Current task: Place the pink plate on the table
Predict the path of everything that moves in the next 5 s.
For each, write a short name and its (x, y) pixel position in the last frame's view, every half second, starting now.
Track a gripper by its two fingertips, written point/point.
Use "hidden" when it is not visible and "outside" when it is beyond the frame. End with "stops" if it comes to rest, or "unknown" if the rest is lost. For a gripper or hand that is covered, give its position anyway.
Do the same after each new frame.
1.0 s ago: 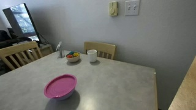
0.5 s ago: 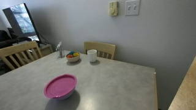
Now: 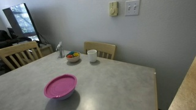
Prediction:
pink plate: (60, 86) (60, 86) (60, 86) (60, 86) (60, 86) (60, 86) (60, 86) (59, 86) (54, 85) (43, 77) (40, 65)
black two-finger gripper: outside (19, 39)/(10, 38) (35, 62)/(25, 57) (42, 73)/(35, 64) (52, 82)/(48, 72) (67, 94)/(64, 81) (73, 94)/(70, 83) (71, 91)/(69, 84) (65, 89)/(64, 86) (57, 80)/(56, 79) (53, 67)/(52, 66)

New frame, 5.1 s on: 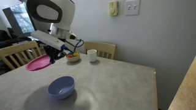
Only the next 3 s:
pink plate: (40, 62) (38, 60) (41, 65) (46, 72) (49, 76) stops
black two-finger gripper: (53, 63)/(51, 62) (50, 58)/(49, 57) (53, 62)/(52, 62) (58, 69)/(56, 69) (61, 71)/(57, 70) (63, 65)/(53, 63) (56, 53)/(41, 51)

